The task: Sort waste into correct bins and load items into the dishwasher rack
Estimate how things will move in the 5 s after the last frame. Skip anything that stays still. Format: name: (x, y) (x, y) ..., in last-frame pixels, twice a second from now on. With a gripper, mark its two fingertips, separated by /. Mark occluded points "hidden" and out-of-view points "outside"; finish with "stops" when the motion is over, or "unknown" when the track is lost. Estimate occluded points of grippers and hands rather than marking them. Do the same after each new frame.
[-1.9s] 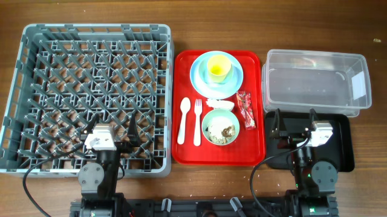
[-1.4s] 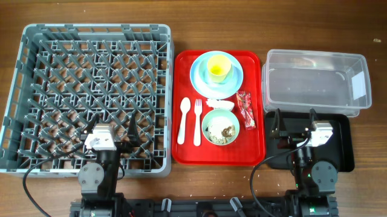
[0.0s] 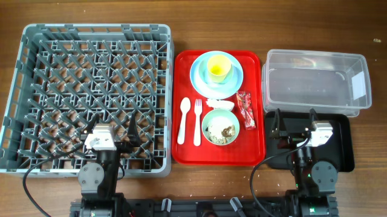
white plastic fork: (198, 122) (198, 122) (198, 122) (198, 122) (198, 122) (198, 122) (198, 122) (198, 122) (191, 115) (162, 103) (162, 105)
robot's left gripper: (96, 115)/(129, 115) (96, 115)/(129, 115) (96, 115)/(129, 115) (98, 112)/(133, 116) (140, 100)/(149, 98) (191, 119)/(196, 119) (196, 121)/(196, 121) (194, 117)/(199, 117) (196, 117)/(197, 117) (158, 93)/(159, 93) (152, 94)/(157, 94)

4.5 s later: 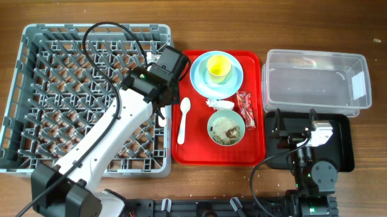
white plastic spoon: (183, 119) hidden hidden hidden (184, 119) (188, 120) hidden hidden hidden (156, 116) (156, 116)
robot's left gripper: (158, 93)/(159, 93) (152, 94)/(157, 94) (172, 105)/(177, 105) (183, 117)/(189, 118) (182, 115)/(188, 116) (189, 116)/(189, 116) (159, 92)/(160, 92) (149, 97)/(149, 97) (146, 98)/(155, 97) (163, 97)/(177, 96) (161, 104)/(191, 105)

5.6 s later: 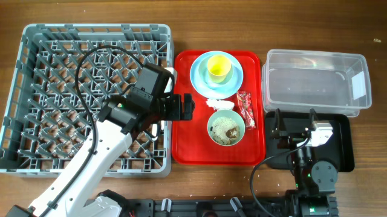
yellow cup: (219, 68) (219, 68) (219, 68) (219, 68) (219, 68) hidden hidden hidden (142, 46) (154, 64) (143, 74)
robot's left gripper: (161, 104)/(191, 104) (161, 104)/(191, 104) (161, 104)/(191, 104) (161, 104)/(191, 104) (176, 91)/(202, 92) (226, 68)/(237, 70) (227, 64)/(234, 66) (223, 62)/(223, 62) (139, 35)/(139, 35) (146, 54)/(146, 54) (135, 64)/(135, 63)

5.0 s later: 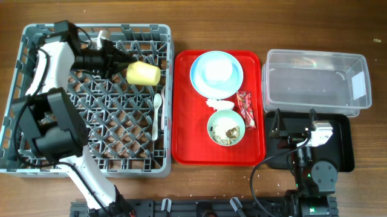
yellow cup: (143, 74) (138, 75) stops
light blue bowl: (217, 71) (217, 71) (217, 71) (217, 71) (203, 57) (162, 110) (139, 120) (129, 126) (123, 128) stops
robot's left gripper: (135, 64)/(135, 63) (100, 62)/(118, 43) (214, 60)/(225, 62) (225, 68)/(232, 70) (219, 61)/(219, 61) (167, 106)/(167, 106) (136, 112)/(137, 111) (109, 110)/(115, 94) (143, 112)/(148, 110) (186, 106)/(188, 106) (223, 62)/(230, 62)

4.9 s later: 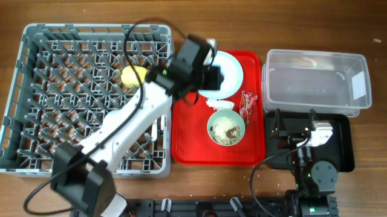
light blue plate: (216, 75) (216, 75) (216, 75) (214, 66) (193, 64) (168, 65) (142, 66) stops
robot's left gripper: (213, 79)/(220, 79) (243, 69)/(250, 71) (239, 82)/(242, 83) (236, 77)/(236, 77) (156, 34)/(157, 34) (154, 45)/(154, 45) (131, 57)/(138, 48) (87, 43)/(105, 23) (84, 41)/(103, 22) stops
robot's right gripper: (279, 109)/(311, 110) (279, 109)/(311, 110) (279, 109)/(311, 110) (279, 109)/(311, 110) (279, 109)/(311, 110) (279, 109)/(311, 110) (279, 109)/(311, 110) (279, 109)/(311, 110) (273, 111)/(300, 110) (260, 104)/(287, 104) (202, 116)/(231, 107)

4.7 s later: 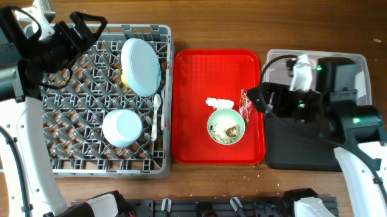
green bowl: (226, 126) (226, 126) (226, 126) (226, 126) (226, 126) (253, 129) (296, 134) (301, 132) (295, 128) (294, 127) (294, 122)
rice and food scraps: (226, 130) (226, 130) (226, 130) hidden hidden hidden (304, 139) hidden hidden (298, 146) (296, 145)
robot's right gripper: (248, 92)/(275, 94) (187, 126)/(215, 114) (202, 132)/(219, 127) (206, 131)/(210, 130) (210, 133)/(210, 133) (246, 130)/(246, 130) (287, 123)/(288, 123) (312, 117)/(312, 117) (300, 122)/(300, 122) (298, 122)/(298, 122) (302, 114)/(302, 114)

